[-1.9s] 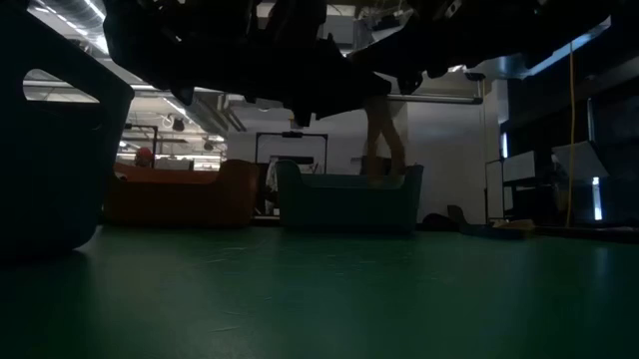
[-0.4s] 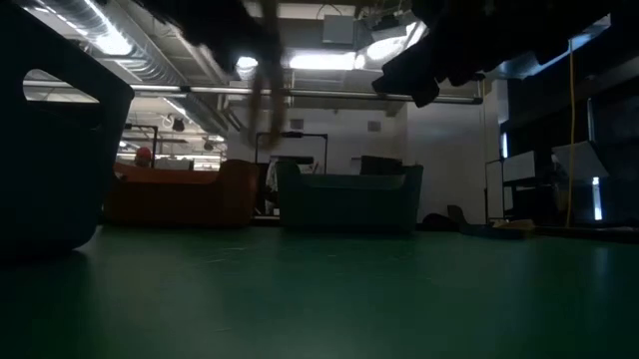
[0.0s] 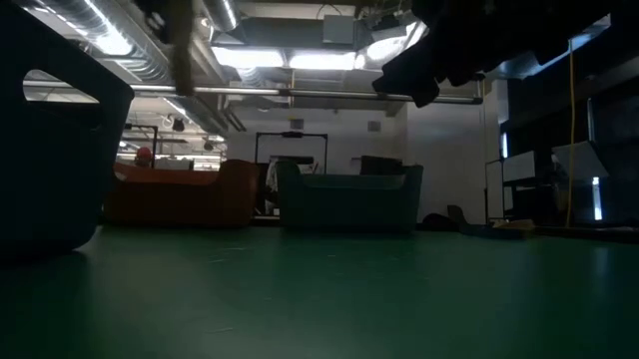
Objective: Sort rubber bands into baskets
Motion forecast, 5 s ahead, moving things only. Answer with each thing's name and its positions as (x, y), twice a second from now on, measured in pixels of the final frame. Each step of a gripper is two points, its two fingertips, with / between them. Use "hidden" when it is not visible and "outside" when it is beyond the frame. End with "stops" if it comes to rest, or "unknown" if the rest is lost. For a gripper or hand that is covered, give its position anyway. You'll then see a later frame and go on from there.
dark blue rubber band: (492, 232) (492, 232) (492, 232) (492, 232) (492, 232) (492, 232) (492, 232) (490, 232) (490, 231) (469, 193) (434, 150)
robot's left gripper: outside (24, 9)/(19, 2) (4, 119)/outside (53, 53)/(29, 7) (208, 76)/(206, 63) (245, 102)/(247, 93) (249, 131)/(251, 125) stops
robot's right gripper: (386, 58)/(376, 75) (382, 63)/(374, 79) (382, 63)/(374, 80) (385, 69)/(376, 85) (409, 122)/(410, 129) (464, 183)/(474, 179) (486, 212)/(510, 207) (481, 231)/(501, 226) (490, 226)/(491, 225) (469, 169)/(469, 169) (426, 119)/(427, 119)

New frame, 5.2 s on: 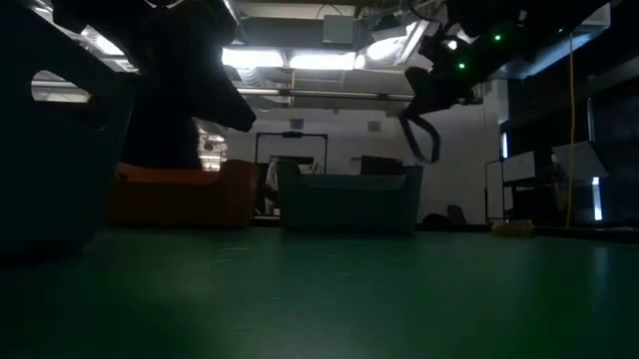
tan rubber band: (513, 227) (513, 227) (513, 227) (513, 227) (513, 227) (502, 215) (490, 203) (476, 180) (456, 133) (442, 98) (444, 101)
tan rubber band: (512, 229) (512, 229) (512, 229) (512, 229) (512, 229) (507, 227) (501, 226) (490, 221) (465, 197) (450, 171) (456, 178)
tan rubber band: (513, 230) (513, 230) (513, 230) (513, 230) (513, 230) (505, 228) (497, 226) (481, 220) (449, 193) (430, 163) (438, 170)
robot's left gripper: (251, 128)/(253, 121) (251, 128)/(254, 121) (251, 128)/(254, 121) (251, 128)/(254, 121) (251, 128)/(254, 121) (251, 128)/(254, 121) (251, 128)/(254, 121) (251, 128)/(254, 120) (261, 115)/(264, 107) (299, 101)/(303, 92) (356, 119)/(365, 115)
robot's right gripper: (404, 107)/(405, 107) (383, 136)/(388, 136) (440, 127)/(449, 127) (489, 172)/(499, 167) (498, 210)/(508, 206) (500, 230)/(508, 226) (493, 213)/(494, 213) (461, 128)/(462, 128) (446, 59)/(446, 60) (440, 32)/(440, 33) (438, 39)/(438, 40)

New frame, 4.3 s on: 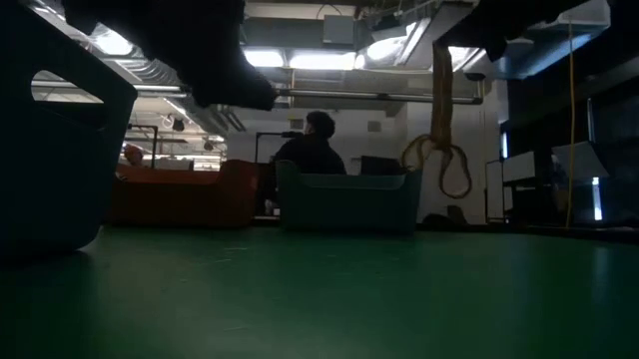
tan rubber band: (441, 97) (443, 100) (445, 103) (436, 105) (449, 101) (455, 97) (450, 118) (456, 107) (449, 111) (439, 122) (420, 128)
tan rubber band: (447, 169) (454, 175) (460, 182) (436, 184) (467, 199) (467, 232) stops
tan rubber band: (427, 161) (435, 167) (443, 174) (425, 175) (459, 193) (469, 234) stops
robot's left gripper: (274, 106)/(277, 97) (336, 109)/(343, 104) (373, 124)/(386, 119) (406, 139)/(426, 135) (411, 148)/(430, 149) (423, 145)/(440, 142) (423, 115)/(441, 107) (439, 106)/(453, 92) (442, 101)/(455, 85) (440, 103)/(453, 87) (443, 105)/(446, 102)
robot's right gripper: (442, 31)/(441, 32) (439, 37)/(439, 39) (438, 38)/(438, 39) (438, 38)/(438, 39) (439, 37)/(438, 38) (440, 33)/(439, 34) (436, 44)/(435, 46) (416, 54)/(415, 55) stops

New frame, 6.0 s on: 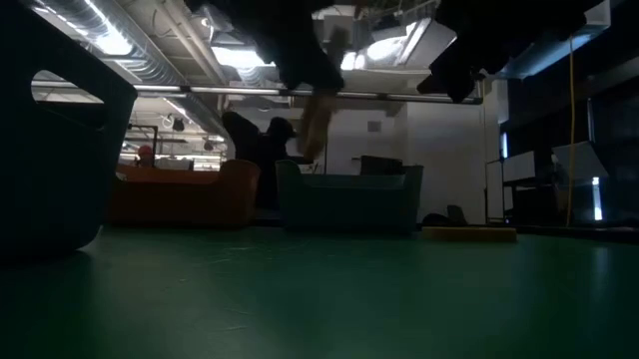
tan rubber band: (321, 97) (183, 66) hidden hidden hidden hidden hidden hidden hidden hidden hidden
tan rubber band: (467, 232) (467, 232) (467, 232) (467, 232) (467, 232) (467, 232) (467, 232) (466, 232) (461, 213) (433, 179) (403, 144)
robot's left gripper: (340, 85)/(340, 84) (220, 24)/(219, 22) (103, 20)/(100, 17) (28, 82)/(8, 59) (164, 73)/(151, 55) (272, 70)/(270, 60) (266, 103)/(265, 93) (264, 104)/(263, 95) (264, 105)/(263, 95) (269, 99)/(268, 89) (283, 102)/(284, 92)
robot's right gripper: (433, 59)/(421, 80) (425, 93)/(417, 108) (422, 98)/(415, 112) (422, 99)/(415, 112) (426, 111)/(420, 121) (446, 155)/(443, 154) (449, 210)/(450, 207) (449, 230)/(450, 228) (438, 193)/(438, 192) (408, 134)/(408, 134) (382, 95)/(381, 95)

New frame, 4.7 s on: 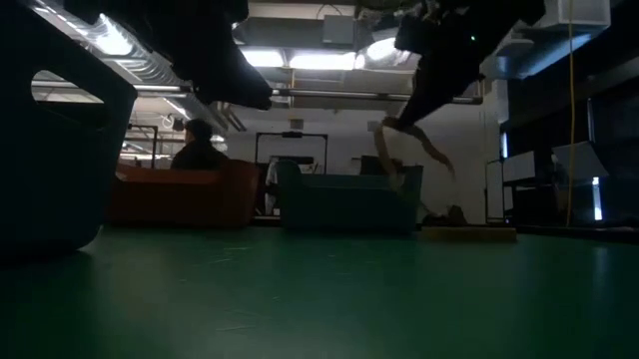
tan rubber band: (416, 165) (393, 130) (378, 113) (370, 102) (362, 94) (353, 91) (348, 94) (354, 84) (353, 79) (352, 86) (337, 116)
robot's left gripper: (270, 105)/(270, 96) (303, 98)/(306, 88) (338, 81)/(342, 71) (349, 77)/(354, 67) (351, 73)/(356, 62) (353, 69)/(355, 65) (351, 77)/(354, 72) (351, 81)/(356, 70) (357, 57)/(358, 49) (357, 55)/(357, 54) (347, 94)/(347, 94)
robot's right gripper: (398, 119)/(398, 119) (369, 78)/(368, 78) (355, 54)/(354, 55) (348, 37)/(347, 38) (333, 37)/(333, 38) (331, 22)/(330, 23) (332, 24)/(331, 25) (332, 24)/(331, 25) (331, 14)/(331, 15) (329, 16)/(326, 23) (388, 21)/(377, 44)

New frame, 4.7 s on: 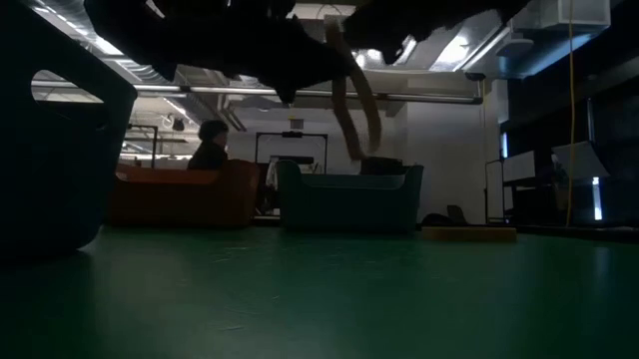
tan rubber band: (353, 92) (326, 133) (264, 82) (158, 52) hidden hidden hidden hidden hidden hidden hidden
tan rubber band: (469, 234) (469, 234) (469, 234) (469, 234) (469, 234) (469, 234) (469, 234) (464, 230) (436, 209) (377, 128) (371, 108)
robot's left gripper: (356, 65)/(356, 65) (336, 108)/(336, 108) (282, 53)/(282, 52) outside (2, 4)/outside (12, 64)/outside (101, 62)/(73, 32) (147, 58)/(133, 35) (222, 49)/(214, 30) (295, 65)/(297, 54) (347, 70)/(357, 57)
robot's right gripper: (349, 10)/(342, 27) (413, 57)/(400, 77) (447, 99)/(432, 112) (449, 128)/(439, 135) (423, 136)/(418, 141) (443, 174)/(440, 170) (471, 219)/(470, 215) (470, 233)/(470, 232) (416, 179)/(416, 179) (368, 56)/(367, 57) (360, 21)/(360, 22)

